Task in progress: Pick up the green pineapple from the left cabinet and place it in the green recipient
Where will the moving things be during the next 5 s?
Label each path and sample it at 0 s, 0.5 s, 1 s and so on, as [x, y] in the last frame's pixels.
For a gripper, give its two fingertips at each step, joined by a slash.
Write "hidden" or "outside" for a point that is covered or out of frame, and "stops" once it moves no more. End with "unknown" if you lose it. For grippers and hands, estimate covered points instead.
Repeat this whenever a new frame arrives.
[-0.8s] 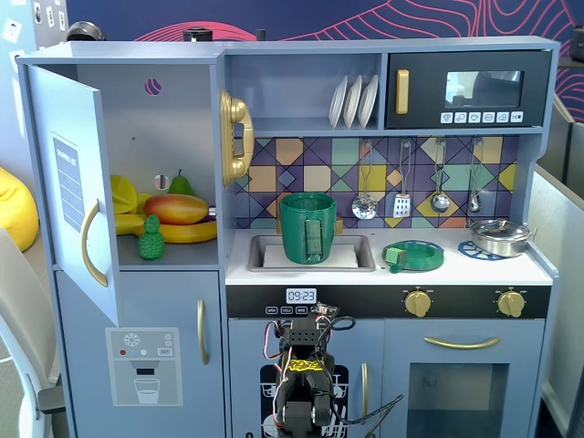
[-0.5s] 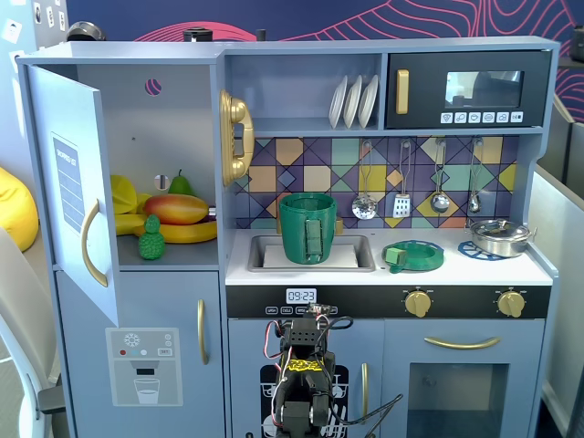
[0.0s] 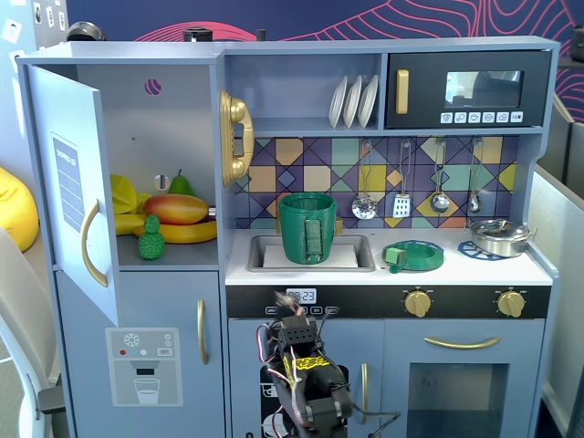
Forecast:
green toy pineapple: [151, 238] [151, 238] [151, 238] [151, 238] [151, 238] [151, 238] [154, 238] [171, 239] [214, 226] [256, 206] hidden
black robot gripper: [273, 328]/[283, 326] [207, 298]/[237, 289] [153, 274]/[198, 259] [140, 270]/[185, 254] [130, 265]/[174, 249] [127, 255]/[170, 242] [133, 249]/[167, 239] [156, 251]/[182, 241] [202, 239]/[226, 231] [266, 201]/[288, 198] [282, 179]/[314, 180]

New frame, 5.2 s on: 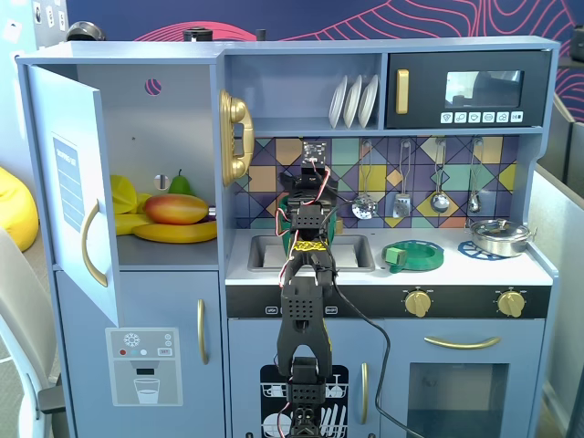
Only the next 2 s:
black robot gripper: [281, 177]/[318, 179] [272, 206]/[315, 203] [278, 314]/[313, 309] [301, 339]/[306, 339] [301, 339]/[306, 339]

